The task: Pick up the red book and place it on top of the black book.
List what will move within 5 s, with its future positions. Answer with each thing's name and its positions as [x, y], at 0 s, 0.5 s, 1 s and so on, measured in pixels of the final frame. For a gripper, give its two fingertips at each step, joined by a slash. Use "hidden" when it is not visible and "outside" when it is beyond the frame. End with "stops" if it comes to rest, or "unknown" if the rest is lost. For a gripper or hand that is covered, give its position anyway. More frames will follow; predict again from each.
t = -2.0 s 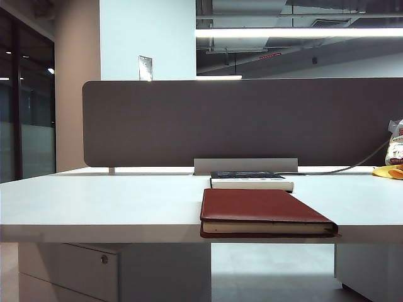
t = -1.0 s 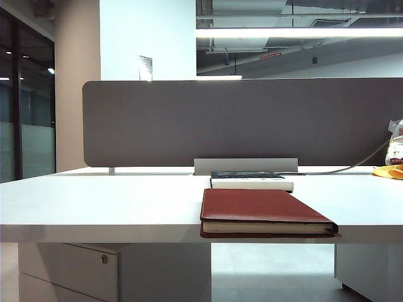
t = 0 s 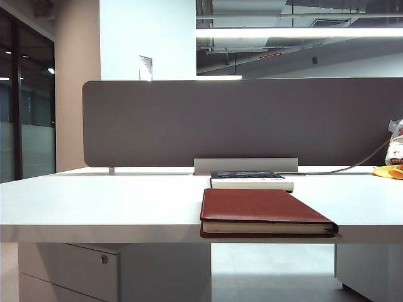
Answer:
robot's left gripper: outside [72, 72]/[73, 70] [110, 107]/[111, 105] [121, 112]/[122, 111] [125, 127]/[126, 125] [134, 136]/[135, 134] [137, 177]/[149, 154] [157, 218]/[180, 174] [175, 208]/[195, 168] [177, 245]/[199, 204] [198, 226]/[218, 186]
robot's right gripper: outside outside outside outside [377, 107]/[378, 108] [356, 143]/[359, 146] [333, 173]/[361, 199] [322, 174]/[367, 217] [308, 185]/[348, 234] [303, 176]/[340, 224] [298, 187]/[334, 237]

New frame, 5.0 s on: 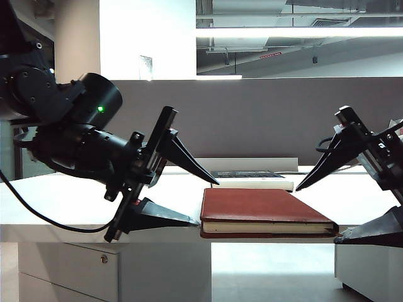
red book: [261, 212] [265, 212] [265, 212] [264, 211] [264, 208] [266, 202] [266, 188] [263, 163] [261, 141] [256, 136] [254, 131]
robot's left gripper: [198, 226]/[218, 186] [198, 249]/[221, 208] [201, 252]/[223, 212] [214, 245]/[235, 207] [225, 225]/[230, 215] [232, 221]/[237, 211] [241, 194]/[245, 185] [244, 177]/[247, 168] [248, 145]/[251, 137] [236, 138]/[239, 130] [239, 131]/[242, 123]
robot's right gripper: [298, 187]/[334, 237] [300, 190]/[330, 233] [297, 186]/[326, 227] [296, 198]/[326, 241] [307, 212]/[315, 223] [304, 203]/[309, 213] [297, 180]/[301, 189] [289, 157]/[292, 165] [282, 128]/[285, 136] [276, 124]/[279, 131] [272, 119]/[275, 126]

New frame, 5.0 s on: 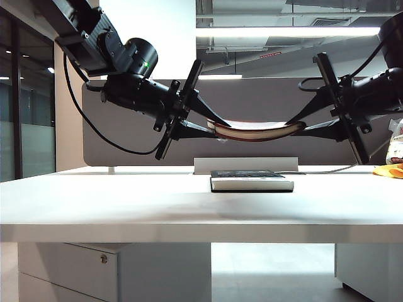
red book: [254, 131] [253, 134] [251, 139] [255, 144] [250, 151] [253, 151] [250, 166] [252, 171] stops
robot's left gripper: [239, 133]/[242, 125] [235, 137]/[237, 130] [233, 143]/[236, 137] [235, 146]/[237, 140] [227, 156]/[230, 151] [229, 153]/[232, 148] [219, 163]/[229, 140] [219, 152]/[221, 148] [229, 169]/[230, 168] [244, 165]/[245, 165] [242, 168]/[244, 167]
robot's right gripper: [273, 121]/[275, 128] [270, 129]/[272, 135] [269, 134]/[271, 140] [276, 142]/[278, 147] [271, 151]/[273, 156] [273, 147]/[279, 162] [271, 138]/[280, 159] [268, 140]/[268, 141] [261, 139]/[261, 140] [266, 140]/[266, 141] [273, 153]/[273, 154]

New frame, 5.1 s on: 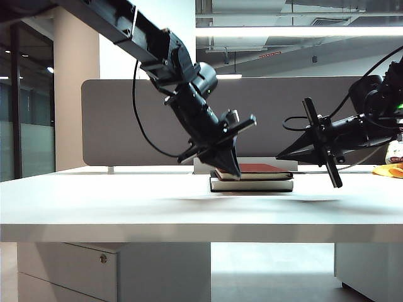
robot's left gripper: [241, 175]/[243, 174] [240, 179]/[241, 178] [230, 179]/[231, 178] [243, 178]/[244, 177] [248, 175]/[249, 174] [242, 165]/[243, 164] [240, 166]/[241, 165] [229, 167]/[230, 167] [184, 157]/[185, 157] [177, 127]/[178, 126] [163, 83]/[164, 82]
robot's right gripper: [273, 155]/[273, 156] [269, 163]/[269, 164] [271, 168]/[271, 168] [267, 170]/[267, 171] [268, 175]/[269, 175] [270, 177]/[271, 177] [269, 159]/[269, 159] [270, 165]/[271, 166] [284, 143]/[285, 143] [300, 119]/[300, 120] [309, 80]/[310, 80]

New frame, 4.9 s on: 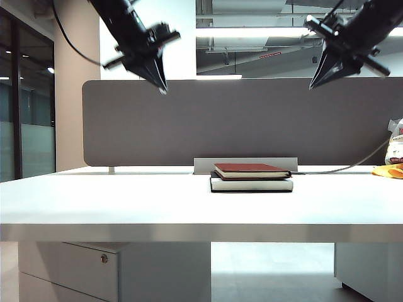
robot's left gripper: [166, 89]/[167, 89] [143, 28]/[144, 27] outside outside outside outside outside outside outside outside outside
robot's right gripper: [307, 85]/[308, 86] [321, 35]/[322, 36] outside outside outside outside outside outside outside outside outside

